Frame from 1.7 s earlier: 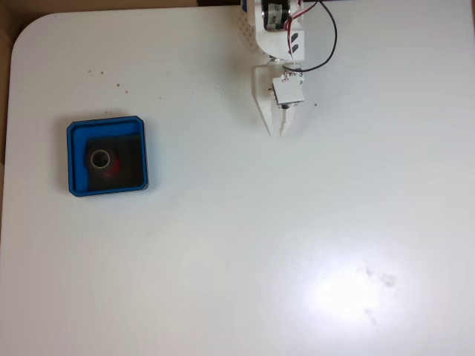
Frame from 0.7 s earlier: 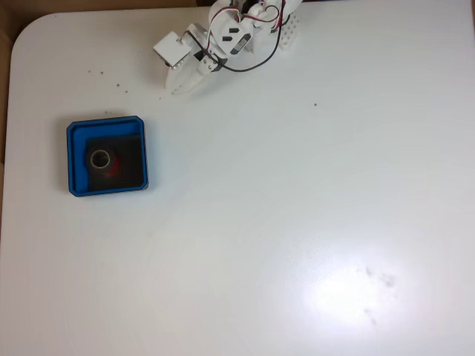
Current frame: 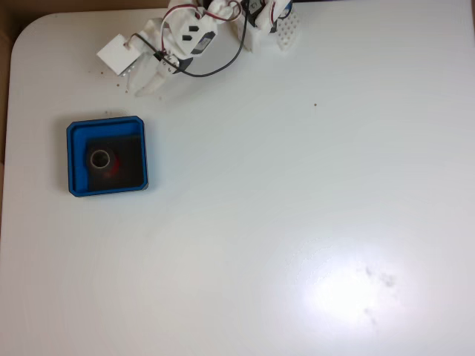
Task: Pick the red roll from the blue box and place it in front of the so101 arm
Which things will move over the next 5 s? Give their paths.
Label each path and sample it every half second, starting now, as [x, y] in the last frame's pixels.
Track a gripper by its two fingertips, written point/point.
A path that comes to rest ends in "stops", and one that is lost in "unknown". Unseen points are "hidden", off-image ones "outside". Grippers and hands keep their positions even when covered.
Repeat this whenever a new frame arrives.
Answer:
gripper: [126, 93]/[126, 93] [80, 126]/[80, 126] [82, 156]/[82, 156] [84, 161]/[91, 162] [99, 157]/[111, 157] [109, 162]/[120, 162] [109, 164]/[121, 163] [95, 169]/[110, 169] [102, 169]/[116, 169] [111, 169]/[125, 168] [110, 169]/[110, 169]

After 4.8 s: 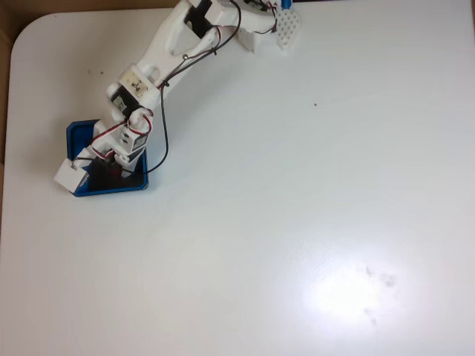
red tape roll: [105, 162] [88, 155] [168, 151] [246, 150] [258, 150] [270, 149] [268, 151] stops
gripper: [110, 169]/[122, 169] [92, 167]/[92, 167] [160, 169]/[160, 169] [264, 163]/[264, 163] [266, 157]/[266, 157] [283, 164]/[284, 164] [276, 159]/[276, 159] [270, 160]/[270, 160] [278, 159]/[279, 157] [279, 162]/[281, 159] [277, 152]/[279, 149]

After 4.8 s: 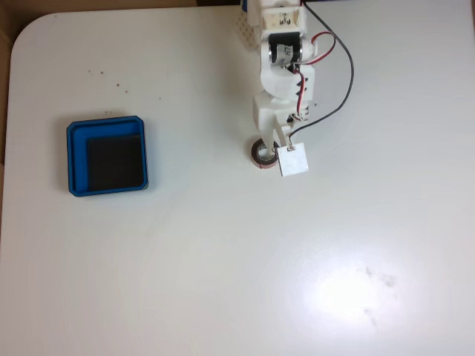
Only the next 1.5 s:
gripper: [280, 162]/[282, 159] [275, 134]/[277, 132] [274, 132]/[276, 130] [275, 137]/[277, 136]

